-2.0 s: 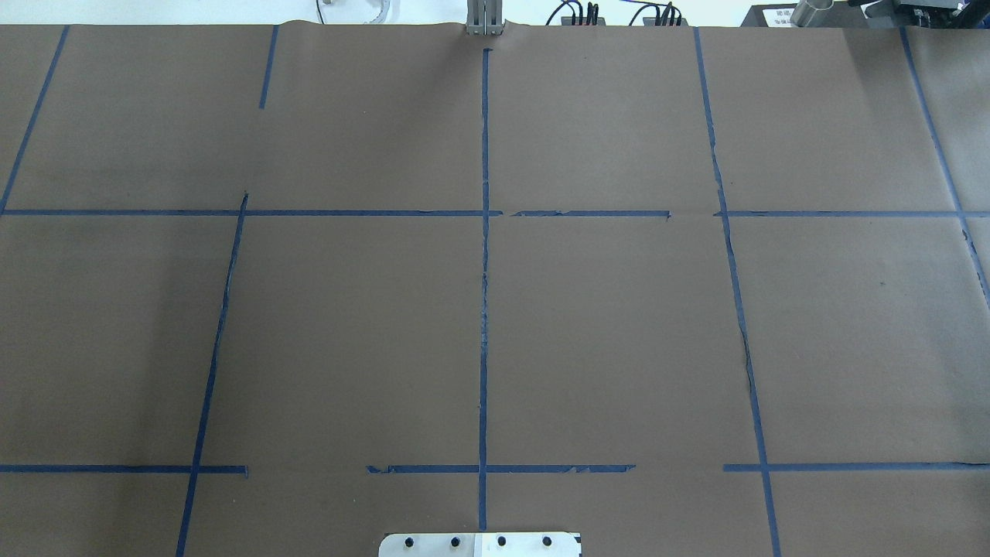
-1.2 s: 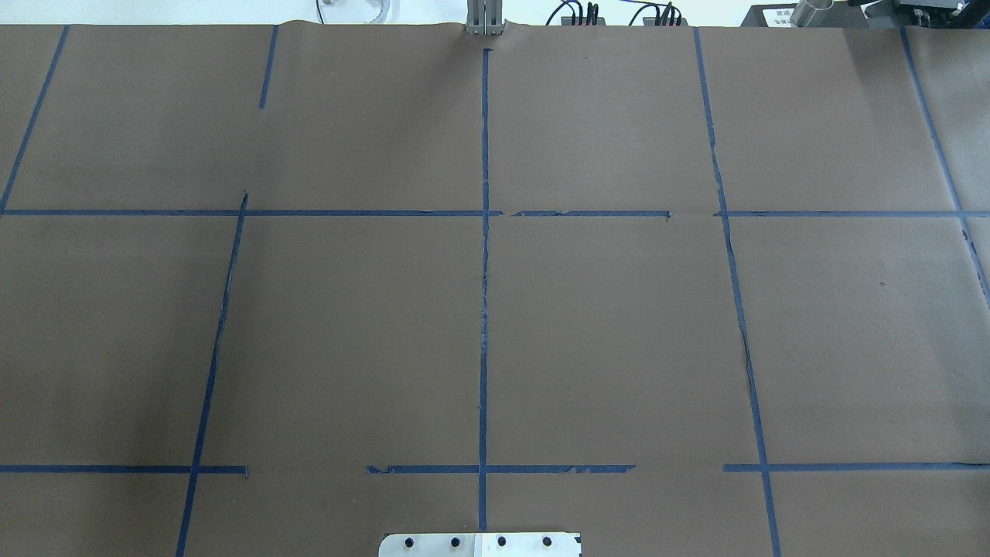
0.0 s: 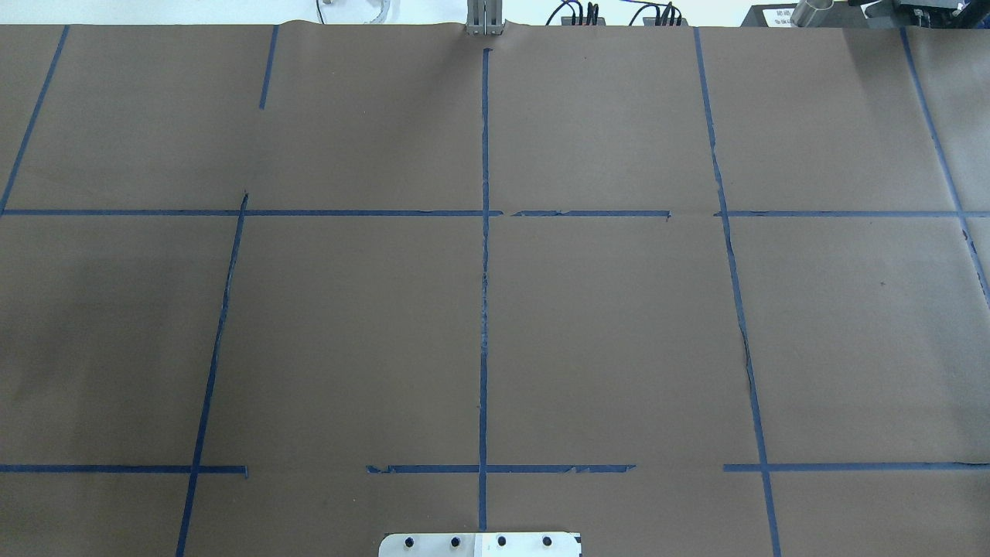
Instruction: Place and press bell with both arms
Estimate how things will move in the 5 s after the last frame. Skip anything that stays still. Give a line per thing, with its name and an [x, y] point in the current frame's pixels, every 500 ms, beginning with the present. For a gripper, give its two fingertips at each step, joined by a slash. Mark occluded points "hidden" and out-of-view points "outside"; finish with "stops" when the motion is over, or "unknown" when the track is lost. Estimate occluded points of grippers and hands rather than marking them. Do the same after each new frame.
light blue call bell: hidden hidden hidden hidden hidden hidden hidden [64, 349] [178, 285] [302, 242] [416, 214]
robot's left gripper: outside outside outside outside outside outside outside [49, 352]/[86, 355] [165, 279]/[204, 277] [299, 246]/[340, 238] [412, 217]/[452, 207]

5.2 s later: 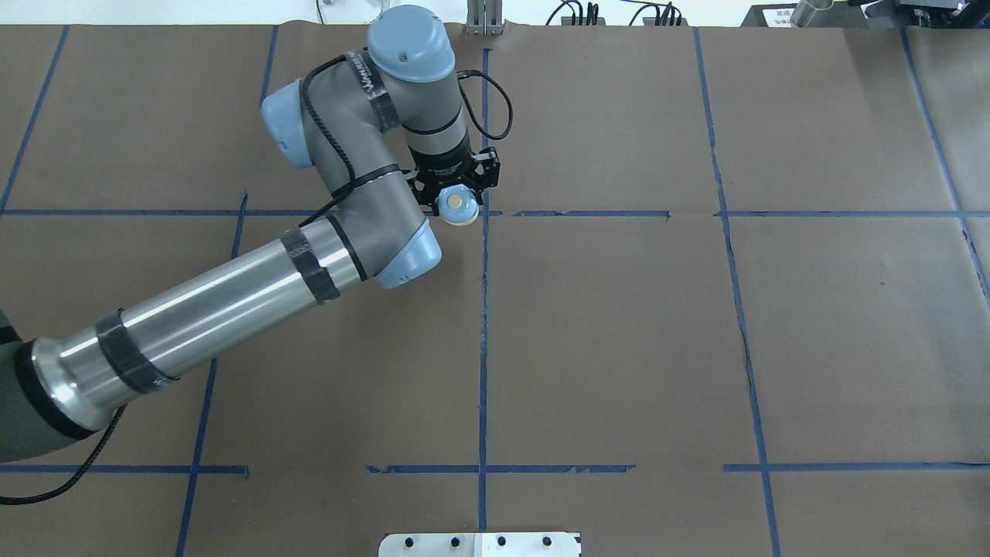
light blue call bell: [458, 204] [468, 202] [478, 200] [470, 201] stops
robot's left gripper: [441, 210]/[479, 200] [473, 201]/[509, 190] [468, 203]/[504, 192] [454, 206]/[505, 192] [447, 177]/[501, 164] [347, 164]/[409, 161] [144, 162]/[208, 174] outside outside outside outside
robot's right gripper: outside outside outside outside outside outside outside outside [832, 207]/[883, 196] [641, 202]/[698, 197] [499, 188]/[554, 184]

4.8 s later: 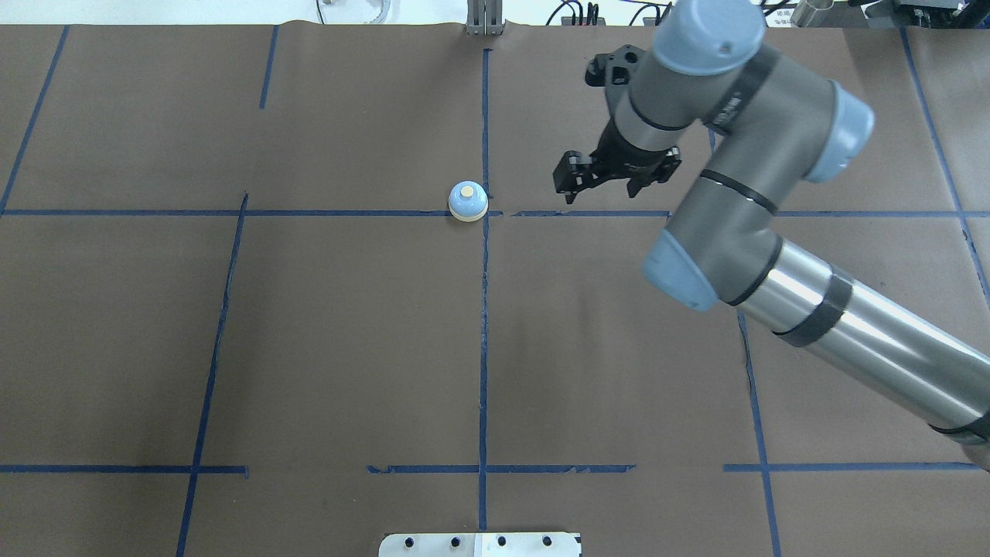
robot's right gripper: [566, 198]/[623, 192] [468, 184]/[509, 183] [467, 177]/[467, 177] [468, 184]/[468, 184] [467, 191]/[467, 191] [467, 195]/[467, 195] [452, 174]/[452, 174] [451, 156]/[467, 157] [552, 144]/[605, 139] [748, 155]/[806, 135] [946, 184]/outside

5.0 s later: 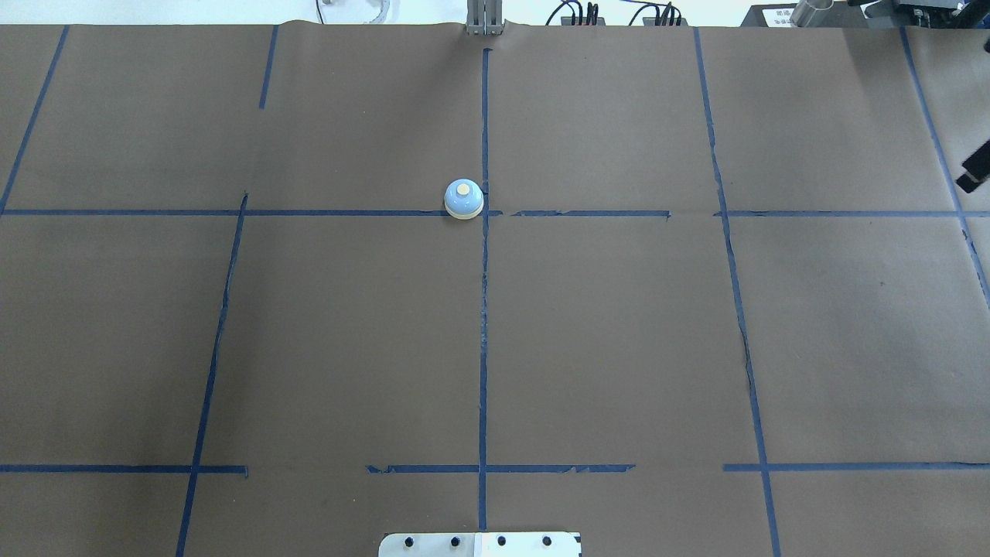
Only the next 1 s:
robot's right gripper: [960, 188]/outside outside outside

